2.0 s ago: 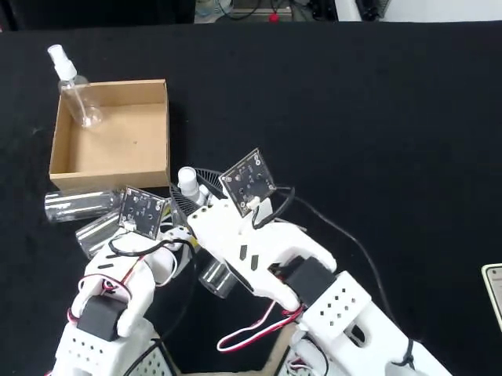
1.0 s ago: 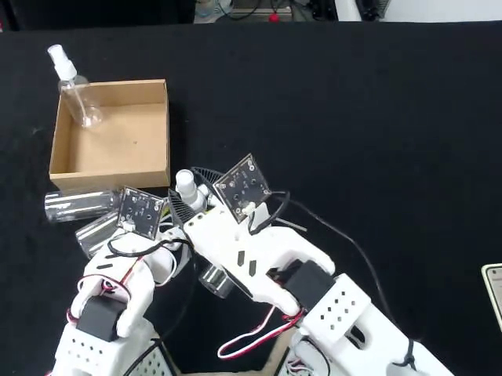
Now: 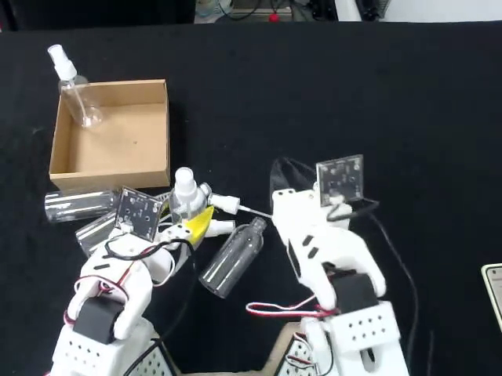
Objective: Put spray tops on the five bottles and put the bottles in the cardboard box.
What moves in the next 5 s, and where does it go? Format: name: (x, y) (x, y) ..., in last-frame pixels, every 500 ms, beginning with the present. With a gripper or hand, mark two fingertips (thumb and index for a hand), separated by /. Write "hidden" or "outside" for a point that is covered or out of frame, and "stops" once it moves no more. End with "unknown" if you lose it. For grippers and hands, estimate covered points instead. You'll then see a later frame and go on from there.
clear bottle with white spray top: (187, 201) (158, 176) (129, 151) (106, 129) (109, 118) (114, 111) (114, 108) (113, 103) (112, 103) (107, 102) (104, 98)
left gripper: (176, 191)/(213, 206) (143, 168)/(185, 177) (111, 145)/(156, 148) (86, 124)/(134, 122) (90, 109)/(135, 108) (95, 104)/(138, 105) (95, 102)/(135, 104) (94, 95)/(134, 94) (94, 92)/(134, 89) (88, 92)/(128, 88) (86, 88)/(124, 84)
right gripper: (275, 161)/(283, 157) (274, 165)/(282, 162) (273, 170)/(281, 167) stops

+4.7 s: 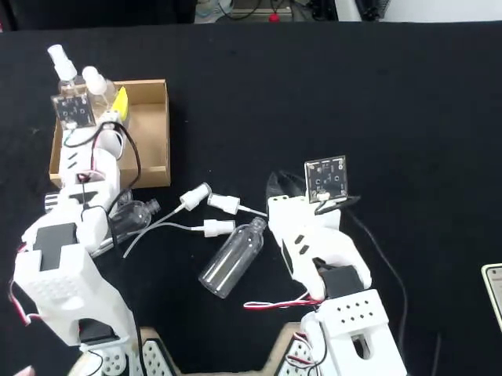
clear bottle with white spray top: (103, 100) (104, 96) (106, 96) (107, 94) stops
left gripper: (85, 91)/(124, 86) (86, 86)/(125, 83) (88, 90)/(127, 87) (88, 87)/(127, 85) (88, 84)/(127, 82) (88, 84)/(127, 82) (88, 84)/(127, 82) (87, 84)/(129, 83) (85, 85)/(137, 87) stops
hand on the left: (31, 367)/(35, 374) (37, 365)/(39, 372) (43, 368)/(45, 374) (46, 353)/(47, 366) (50, 353)/(50, 366) (50, 353)/(50, 366) (52, 354)/(52, 366) (52, 357)/(52, 369) (46, 362)/(47, 370) stops

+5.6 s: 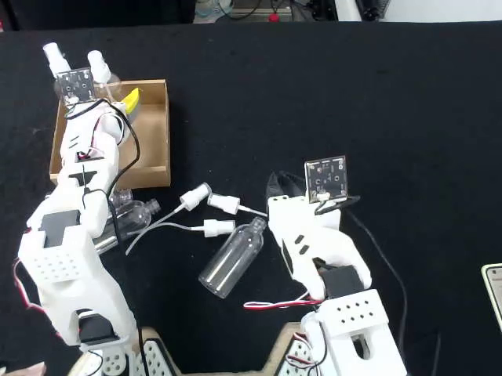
clear plastic bottle: (117, 226) (117, 226) (117, 226) (117, 226) (117, 226) (117, 227) (118, 231) (116, 237) stops
left gripper: (85, 85)/(139, 88) (82, 92)/(138, 95) (79, 98)/(138, 102) (77, 105)/(137, 110) (94, 156)/(148, 175) (121, 188)/(156, 229) (128, 203)/(156, 243) (126, 212)/(147, 238) (126, 214)/(147, 241) (124, 214)/(143, 243) (122, 215)/(140, 245)

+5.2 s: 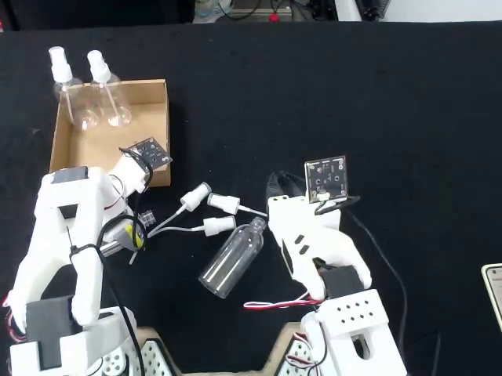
clear plastic bottle: (112, 235) (112, 235) (112, 235) (112, 232) (112, 230) (118, 228) (134, 225) (142, 219) (142, 223) (138, 222) (133, 222)
left gripper: (122, 215)/(139, 245) (122, 215)/(139, 245) (121, 215)/(139, 244) (119, 213)/(137, 240) (119, 209)/(137, 236) (123, 203)/(145, 227) (133, 196)/(161, 212) (133, 201)/(169, 206) (130, 205)/(169, 208) (125, 204)/(163, 206) (119, 204)/(157, 204)
right gripper: (272, 173)/(280, 171) (272, 173)/(280, 171) (272, 173)/(280, 171) (272, 173)/(280, 171) (272, 173)/(280, 171) (270, 174)/(278, 171) (266, 176)/(275, 173) (234, 197)/(242, 192) (222, 210)/(234, 203) (221, 211)/(232, 200) (221, 212)/(231, 198)

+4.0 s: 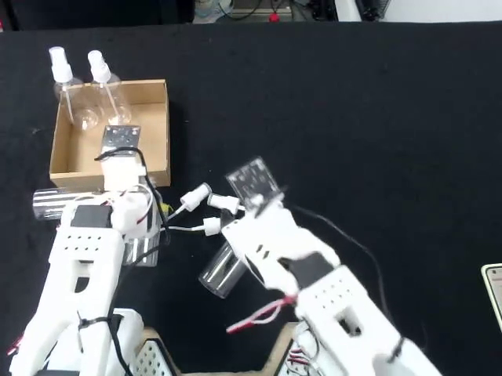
clear plastic bottle: (142, 223) (138, 222) (133, 222) (129, 221) (135, 227) (142, 233) (147, 227) (158, 214) (185, 201) (210, 192) (210, 190)
white spray top with tube: (231, 205) (231, 205) (232, 205) (233, 205) (267, 171) (302, 137) (309, 105) (289, 82) (264, 71) (252, 63) (242, 60)
left gripper: (130, 205)/(169, 208) (125, 204)/(163, 206) (119, 204)/(157, 204) (114, 203)/(151, 202) (121, 207)/(158, 208) (128, 211)/(165, 215) (135, 205)/(171, 210) (150, 193)/(187, 202) (178, 181)/(216, 196) (201, 170)/(240, 188) (200, 168)/(240, 186)
right gripper: (222, 210)/(234, 203) (221, 211)/(232, 200) (221, 212)/(231, 198) (220, 213)/(229, 195) (253, 168)/(269, 158) (286, 124)/(309, 121) (295, 86)/(324, 89) (275, 61)/(307, 65) (247, 49)/(281, 50) (236, 40)/(271, 41) (226, 38)/(259, 36)

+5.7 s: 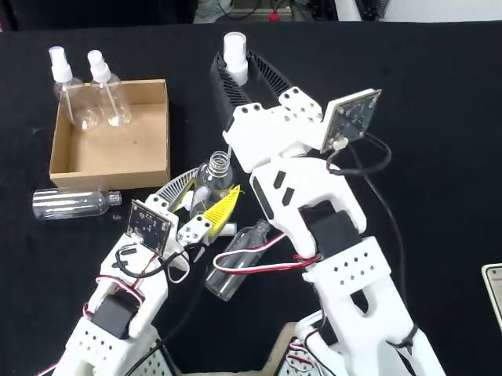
white spray top with tube: (235, 72) (231, 78) (226, 84) (231, 82) (236, 77) (232, 87) (223, 107) (231, 150) (233, 161) (228, 161) (222, 164)
right gripper: (218, 53)/(249, 50) (212, 61)/(244, 56) (207, 70)/(239, 62) (212, 67)/(244, 60) (217, 61)/(250, 55) (214, 71)/(245, 66) (206, 93)/(233, 88) (217, 136)/(246, 132) (218, 148)/(238, 139) (211, 148)/(231, 139) (204, 150)/(222, 139)

